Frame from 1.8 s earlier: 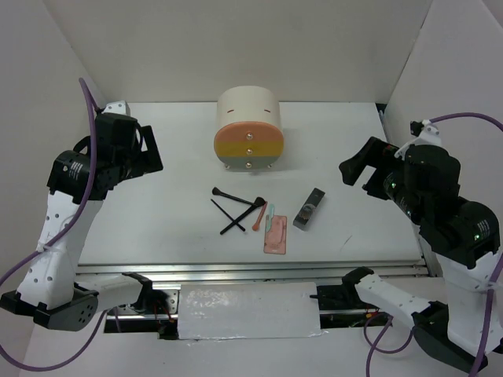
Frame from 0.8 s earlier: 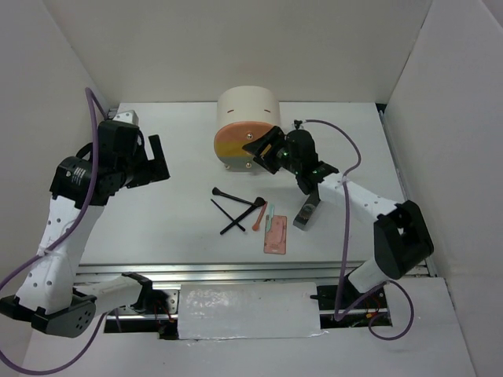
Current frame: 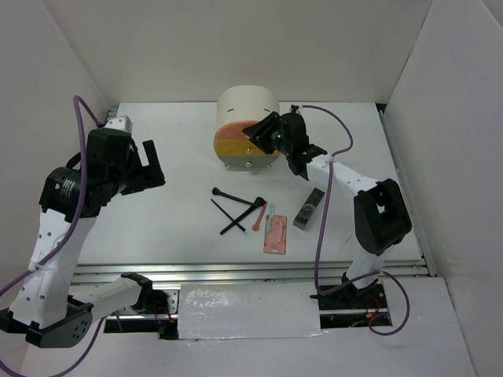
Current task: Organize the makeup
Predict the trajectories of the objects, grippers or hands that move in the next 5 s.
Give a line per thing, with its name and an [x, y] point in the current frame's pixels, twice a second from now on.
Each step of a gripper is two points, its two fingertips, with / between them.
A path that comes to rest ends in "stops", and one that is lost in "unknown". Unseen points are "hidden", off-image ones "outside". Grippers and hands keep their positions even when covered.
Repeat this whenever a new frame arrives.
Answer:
orange drawer with metal knob: [248, 131] [248, 130] [248, 132] [249, 138] [251, 142] stops
robot's left gripper: [129, 182]/[163, 174] [129, 182]/[163, 174] [130, 182]/[163, 175] [134, 183]/[167, 176] [134, 185]/[167, 177] [133, 191]/[166, 184] [133, 192]/[166, 184] [135, 191]/[167, 184] [131, 191]/[163, 180] [130, 191]/[161, 179] [131, 195]/[163, 184]
robot's right gripper: [245, 129]/[252, 137] [246, 129]/[250, 133] [247, 135]/[250, 139] [251, 145]/[254, 149] [249, 154]/[253, 158] [252, 158]/[255, 163] [247, 157]/[255, 167] [241, 160]/[256, 174] [219, 195]/[237, 194] [224, 225]/[237, 218] [227, 226]/[238, 219]

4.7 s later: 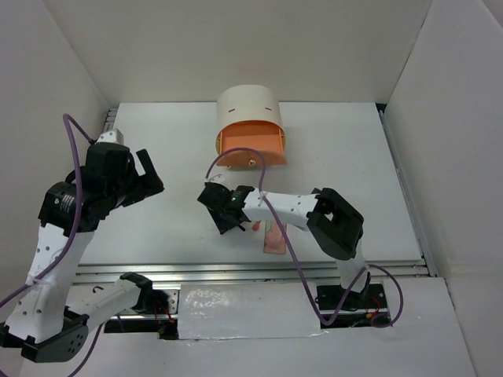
thin black makeup brush: [228, 215] [229, 214] [229, 213] [229, 212] [230, 212] [229, 214] [225, 193] [231, 124] [241, 125] [248, 135] [250, 144]
robot's right gripper: [225, 226]/[238, 218] [227, 224]/[239, 217] [227, 220]/[238, 214] [226, 213]/[237, 207] [231, 214]/[236, 211] [235, 216]/[237, 215] [216, 212]/[218, 211] [216, 128]/[218, 128] [255, 125]/[257, 127] [248, 135]/[249, 137] [246, 128]/[253, 140]

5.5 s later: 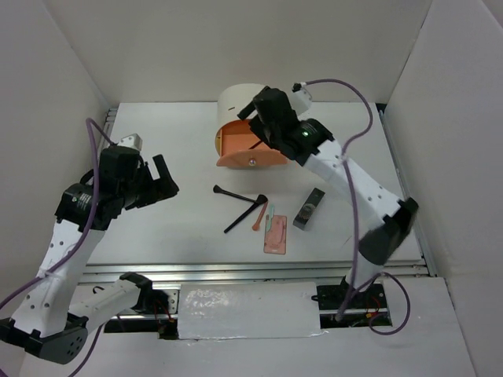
small pink makeup brush: [259, 217] [259, 217] [259, 217] [259, 217] [259, 217] [260, 218] [269, 205] [263, 148] hidden [249, 141] [249, 141]
robot's left gripper: [149, 197]/[178, 187] [208, 203]/[234, 208] [235, 204]/[254, 211] [248, 211]/[268, 218] [252, 216]/[267, 222] [257, 221]/[261, 222] [264, 214]/[267, 215] [258, 157]/[261, 159] [248, 124]/[250, 126] [234, 120]/[259, 134] [196, 173]/[224, 178]
robot's right gripper: [243, 110]/[262, 129] [301, 149]/[322, 160] [306, 172]/[326, 178] [304, 177]/[324, 181] [303, 179]/[323, 182] [302, 180]/[323, 182] [304, 177]/[324, 180] [313, 163]/[333, 165] [307, 168]/[327, 170] [305, 168]/[325, 170] [302, 166]/[323, 168]

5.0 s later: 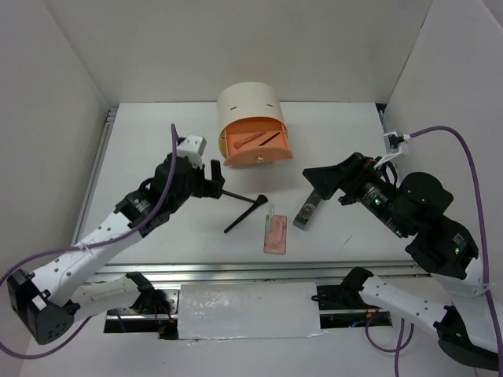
large black powder brush: [247, 213] [247, 213] [247, 213] [248, 214] [244, 219] [250, 217] [258, 151] [260, 109] [264, 121] [258, 134] [263, 144]
robot's left gripper: [196, 173]/[224, 178] [217, 207]/[240, 215] [231, 212]/[250, 221] [237, 219]/[247, 223] [236, 227]/[239, 228] [240, 226]/[242, 227] [251, 157]/[254, 159] [248, 109]/[251, 112] [252, 129]/[254, 131] [244, 134]/[254, 142] [226, 115]/[254, 126]
robot's right gripper: [302, 166]/[323, 168] [301, 169]/[322, 172] [314, 170]/[332, 173] [316, 170]/[334, 173] [318, 170]/[336, 173] [311, 169]/[329, 172] [321, 163]/[338, 165] [324, 169]/[341, 170] stops

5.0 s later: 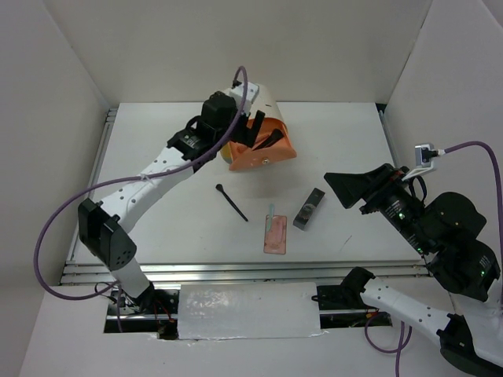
medium black makeup brush: [231, 202] [231, 202] [231, 202] [231, 202] [223, 208] [216, 193] [233, 122] [257, 105] [259, 127] [258, 133] [258, 133]
robot's left gripper: [229, 116]/[256, 128] [195, 194]/[220, 182] [206, 207]/[228, 194] [211, 210]/[231, 196] [213, 210]/[227, 200] [197, 213]/[200, 211] [229, 122]/[233, 122] [261, 96]/[264, 98] [260, 119]/[269, 127] [237, 86]/[265, 96] [161, 141]/[192, 131]
robot's right gripper: [323, 169]/[342, 171] [316, 170]/[334, 172] [314, 173]/[333, 173] [319, 175]/[338, 174] [319, 175]/[338, 174] [319, 174]/[338, 174] [313, 170]/[333, 170] [317, 169]/[338, 169] [320, 164]/[341, 165] [305, 164]/[319, 166] [269, 165]/[269, 165]

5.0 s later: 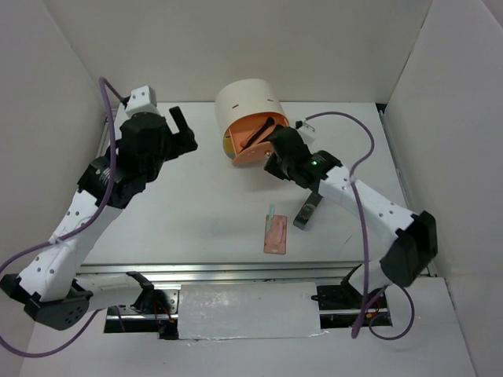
orange drawer with metal knob: [262, 138] [261, 137] [261, 136] [258, 134] [251, 128] [246, 123] stops
medium black makeup brush: [258, 133] [257, 131] [257, 130] [254, 127] [248, 120] hidden hidden hidden hidden hidden hidden
robot's left gripper: [161, 141]/[192, 131] [152, 165]/[184, 156] [155, 166]/[187, 158] [156, 168]/[187, 161] [153, 167]/[186, 160] [152, 168]/[184, 161] [158, 174]/[189, 168] [176, 178]/[205, 173] [166, 183]/[194, 178] [151, 188]/[181, 182] [154, 188]/[185, 183]
robot's right gripper: [269, 165]/[269, 165] [283, 158]/[283, 158] [284, 152]/[284, 152] [269, 148]/[269, 148] [257, 138]/[257, 138] [250, 131]/[250, 131] [250, 137]/[250, 137] [248, 145]/[262, 153] [236, 143]/[249, 152] [242, 142]/[251, 150] [243, 140]/[247, 144]

